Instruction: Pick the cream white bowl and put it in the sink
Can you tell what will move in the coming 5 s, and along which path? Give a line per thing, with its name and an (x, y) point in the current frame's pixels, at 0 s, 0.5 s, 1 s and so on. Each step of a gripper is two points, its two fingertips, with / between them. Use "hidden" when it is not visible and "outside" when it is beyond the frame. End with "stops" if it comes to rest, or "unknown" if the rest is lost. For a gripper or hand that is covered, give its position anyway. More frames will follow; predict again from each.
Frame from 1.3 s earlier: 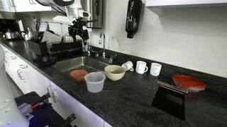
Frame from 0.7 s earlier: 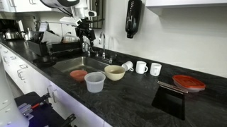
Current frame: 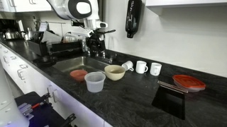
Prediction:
cream bowl: (115, 73) (115, 73) (115, 73) (115, 73) (116, 73) (118, 72) (119, 70) (110, 61) (100, 60) (91, 59) (87, 58)
gripper: (102, 56)/(92, 53) (102, 56)/(93, 53) (106, 64)/(97, 61) (113, 70)/(104, 68) (115, 71)/(108, 70) (113, 70)/(111, 70) (112, 68)/(111, 68) (103, 60)/(102, 60) (92, 59)/(92, 59) (82, 57)/(82, 57) (80, 56)/(79, 56)

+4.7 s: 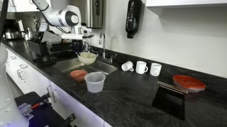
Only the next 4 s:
cream bowl: (87, 58) (87, 58) (83, 54) (83, 56) (83, 60) (82, 64) (81, 66) (80, 68) (80, 68)
gripper: (79, 56)/(79, 56) (80, 56)/(79, 56) (76, 53)/(75, 53) (76, 55)/(75, 55) (76, 60)/(76, 60) (75, 64)/(74, 64) (74, 66)/(73, 66) (77, 65)/(71, 66) (78, 56)/(69, 57)

